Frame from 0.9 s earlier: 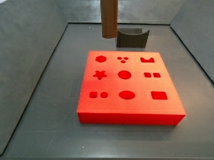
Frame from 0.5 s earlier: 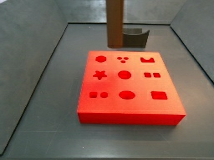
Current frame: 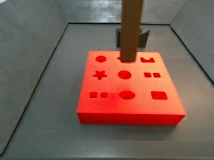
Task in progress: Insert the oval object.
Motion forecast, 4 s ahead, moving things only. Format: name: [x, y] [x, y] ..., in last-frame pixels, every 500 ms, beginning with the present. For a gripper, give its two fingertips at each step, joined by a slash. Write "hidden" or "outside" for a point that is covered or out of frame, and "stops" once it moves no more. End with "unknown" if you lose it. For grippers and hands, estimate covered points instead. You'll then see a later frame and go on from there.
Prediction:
brown oval peg: [131, 17] [148, 37] [149, 43] [146, 49] [137, 61] [133, 65] [131, 69] [129, 77] [129, 86]
gripper: outside [165, 10]/[138, 11] [167, 17]/[140, 17] [163, 25]/[137, 24] [153, 39]/[130, 38] [149, 45]/[126, 44] [146, 49]/[123, 48] [143, 57]/[122, 55] [142, 71]/[123, 69]

